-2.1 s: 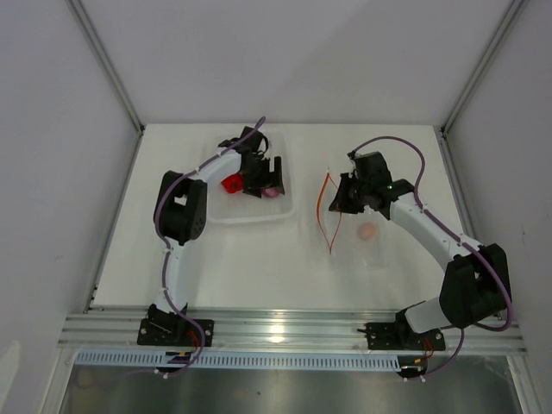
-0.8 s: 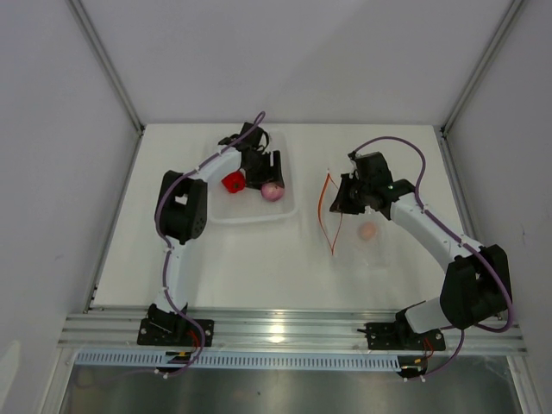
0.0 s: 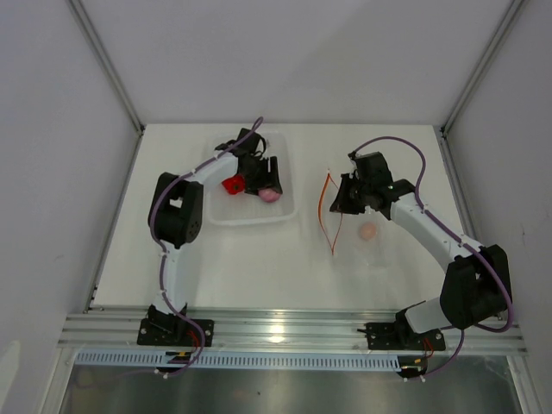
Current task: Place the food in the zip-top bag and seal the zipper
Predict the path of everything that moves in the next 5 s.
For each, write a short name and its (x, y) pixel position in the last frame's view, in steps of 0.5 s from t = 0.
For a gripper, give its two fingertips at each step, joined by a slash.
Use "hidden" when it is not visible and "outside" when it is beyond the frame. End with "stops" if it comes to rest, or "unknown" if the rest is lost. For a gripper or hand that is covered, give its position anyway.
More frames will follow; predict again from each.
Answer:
clear zip-top bag with orange zipper: (353, 225) (355, 227) (357, 229) (352, 231) (350, 235) (350, 238) (344, 242) (337, 232) (332, 226) stops
purple onion: (269, 192) (267, 184) (279, 192) (305, 202) (323, 206) (323, 212) (318, 218) (313, 225) (315, 231) (315, 238) (321, 240)
tan egg: (367, 231) (369, 232) (369, 233) (360, 239) (358, 244) (363, 249) (366, 256) (352, 239) (345, 236) (340, 240) (343, 243)
robot's left gripper: (265, 195)/(282, 192) (263, 186)/(280, 183) (273, 193)/(289, 192) (313, 210)/(323, 215) (327, 209)/(337, 210) (324, 212)/(335, 212) (315, 221)/(330, 220) (308, 230)/(324, 233) (300, 213)/(319, 225) (286, 193)/(304, 209) (263, 185)/(287, 191)
robot's right gripper: (331, 209)/(331, 209) (332, 213)/(332, 213) (333, 214)/(333, 214) (329, 218)/(329, 218) (327, 220)/(327, 220) (329, 223)/(329, 223) (331, 223)/(331, 223) (324, 211)/(324, 211) (325, 209)/(325, 209) (318, 217)/(318, 217) (335, 211)/(335, 211)

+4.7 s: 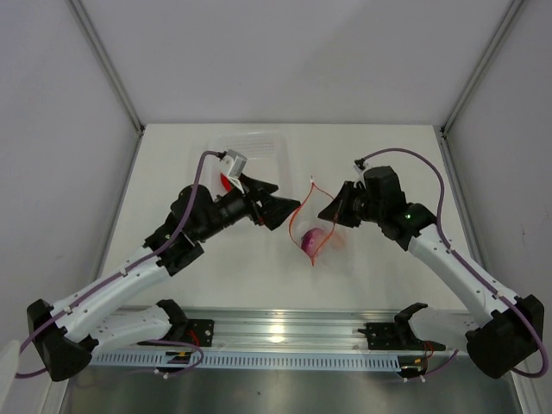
clear zip-top bag with orange zipper: (323, 228) (335, 228) (345, 230) (349, 233) (348, 231) (347, 228) (347, 228) (347, 229) (347, 228) (342, 230) (334, 235)
purple onion: (315, 241) (327, 239) (335, 237) (339, 238) (338, 236) (337, 234) (337, 234) (337, 235) (337, 234) (333, 236) (325, 242)
red bell pepper: (232, 180) (232, 180) (232, 180) (232, 180) (232, 180) (233, 181) (236, 180) (236, 180) (238, 181) (263, 190) (311, 205)
tan egg: (336, 241) (349, 244) (362, 245) (373, 245) (373, 243) (372, 240) (373, 241) (373, 241) (373, 240) (367, 241) (355, 244)
robot's left gripper: (278, 186)/(298, 200) (250, 183)/(275, 183) (242, 174)/(268, 171) (223, 160)/(252, 152) (218, 172)/(244, 163) (222, 181)/(247, 172) (225, 185)/(249, 176) (225, 186)/(248, 177) (229, 184)/(249, 176) (239, 180)/(261, 173) (304, 201)/(316, 208)
robot's right gripper: (319, 215)/(319, 215) (343, 209)/(343, 209) (342, 214)/(342, 214) (343, 214)/(343, 214) (342, 211)/(342, 211) (341, 209)/(341, 209) (340, 210)/(340, 210) (340, 210)/(340, 210) (341, 211)/(341, 211) (338, 206)/(338, 206) (327, 216)/(327, 216)

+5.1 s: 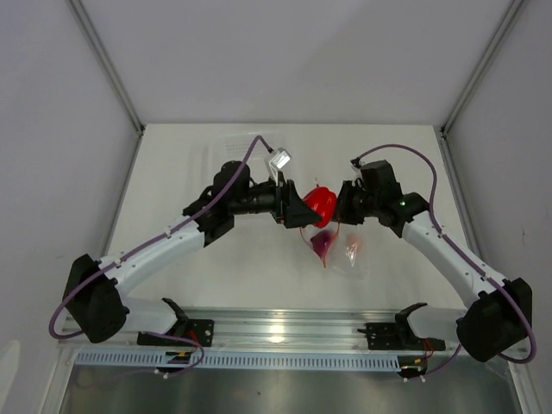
clear zip-top bag with orange zipper: (333, 236) (323, 232) (326, 234) (320, 229) (314, 225) (315, 228) (313, 226) (320, 231) (325, 239) stops
purple onion: (323, 242) (315, 242) (324, 245) hidden hidden (314, 248) (300, 254) (315, 256) (323, 256) (320, 257) (316, 259)
red bell pepper: (318, 207) (317, 210) (308, 211) (307, 223) (308, 233) (308, 237) (312, 246) (321, 250) (329, 253) stops
tan egg: (354, 245) (335, 247) (342, 249) (334, 249) (326, 247) (331, 246) hidden hidden hidden hidden hidden
robot's left gripper: (311, 208)/(321, 217) (309, 215)/(321, 221) (297, 215)/(317, 218) (292, 223)/(318, 231) (268, 206)/(296, 214) (294, 229)/(295, 229) (318, 219)/(318, 219) (317, 224)/(317, 224) (318, 237)/(318, 237) (323, 234)/(323, 234) (323, 228)/(323, 228)
robot's right gripper: (325, 217)/(325, 217) (320, 216)/(320, 216) (322, 215)/(322, 215) (318, 209)/(318, 209) (319, 209)/(319, 209) (317, 212)/(317, 212) (321, 214)/(321, 214) (328, 218)/(328, 218) (326, 229)/(326, 229) (323, 227)/(338, 229) (332, 236)/(346, 237)

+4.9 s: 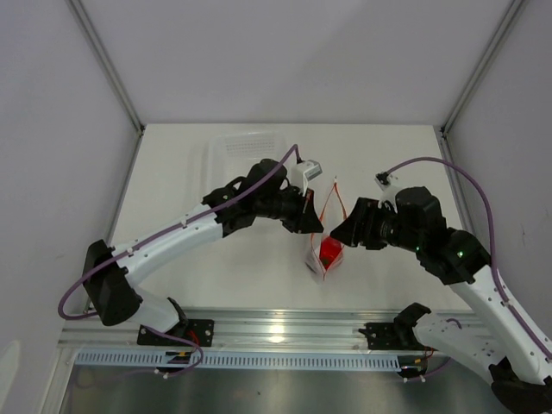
clear zip-top bag with orange zipper: (326, 235) (323, 238) (324, 250) (319, 250) (318, 248) (318, 248) (317, 246) (316, 243) (314, 239) stops
purple onion: (318, 260) (305, 256) (315, 266) (309, 267) (308, 267) (309, 266) (310, 265) (309, 263) stops
red bell pepper: (329, 252) (323, 254) (326, 266) (322, 263) (320, 261) (319, 260) (318, 257) (319, 255) (319, 254) stops
robot's left gripper: (323, 229)/(323, 229) (328, 227)/(328, 227) (330, 238)/(330, 238) (325, 244)/(332, 251) (321, 242)/(331, 251) (318, 240)/(330, 250) (314, 234)/(329, 246) (309, 230)/(325, 243) (311, 231)/(318, 238) (303, 224)/(316, 234) (305, 223)/(315, 230)
robot's right gripper: (331, 233)/(346, 234) (332, 259)/(345, 259) (316, 257)/(325, 254) (315, 257)/(322, 252) (313, 256)/(320, 251) (313, 259)/(320, 253) (310, 254)/(317, 248) (309, 250)/(316, 245) (309, 245)/(318, 241) (312, 246)/(321, 242) (351, 208)/(366, 209)

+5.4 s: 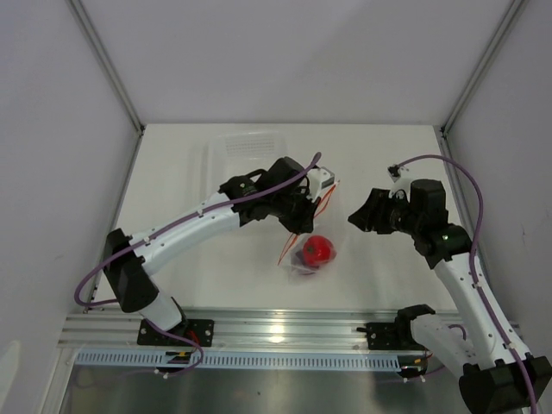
clear zip-top bag with orange zipper: (313, 235) (301, 236) (296, 251) (285, 257) (284, 265) (284, 265) (282, 261) (283, 260) (290, 252) (298, 247) (293, 254)
purple onion: (305, 262) (292, 262) (296, 280) (283, 284) (286, 292) (286, 291) (279, 285) (280, 285) (289, 274) (303, 260) hidden
red bell pepper: (318, 250) (304, 248) (307, 265) (298, 270) (299, 278) (299, 277) (295, 274) (296, 274) (303, 266) (308, 261) (299, 268)
tan egg: hidden hidden (321, 268) hidden hidden hidden hidden hidden hidden (327, 267) (318, 282)
robot's left gripper: (310, 228)/(311, 229) (303, 234)/(303, 234) (299, 245)/(299, 245) (296, 252)/(296, 252) (292, 257)/(292, 257) (292, 256)/(292, 256) (291, 252)/(291, 252) (290, 250)/(290, 250) (290, 237)/(291, 246) (283, 219)/(294, 235) (306, 200)/(315, 222)
robot's right gripper: (349, 218)/(362, 218) (338, 219)/(346, 215) (334, 226)/(339, 218) (332, 224)/(335, 212) (331, 223)/(331, 211) (313, 231)/(312, 229) (315, 238)/(314, 235) (318, 234)/(317, 231) (318, 227)/(318, 227) (314, 235)/(314, 235) (306, 243)/(306, 243)

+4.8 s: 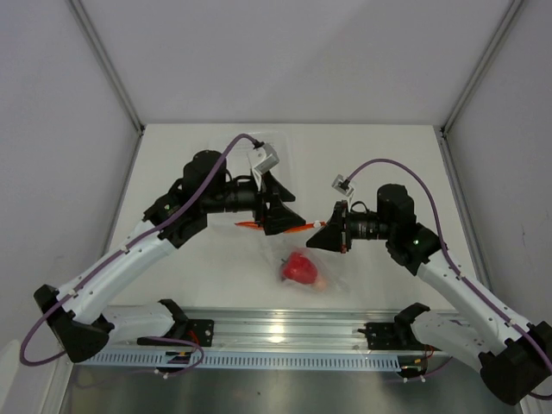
clear zip-top bag with orange zipper: (293, 254) (293, 254) (293, 254) (293, 255) (297, 256) (308, 257) (306, 259) (299, 259) stops
red bell pepper: (299, 268) (299, 268) (299, 267) (300, 269) (303, 269) (317, 268) (313, 270) (303, 270) stops
tan egg: (318, 282) (318, 281) (317, 281) (318, 282) (324, 280) (339, 274) (334, 278) (322, 280) stops
robot's left gripper: (296, 199)/(306, 221) (311, 207)/(318, 224) (315, 217)/(319, 228) (320, 221)/(322, 227) (321, 224)/(321, 224) (318, 226)/(318, 226) stops
robot's right gripper: (307, 243)/(307, 243) (306, 244)/(306, 244) (306, 244)/(306, 244) (306, 245)/(306, 245) (309, 244)/(309, 244) (316, 237)/(316, 237) (313, 240)/(317, 232) (309, 239)/(310, 237) stops

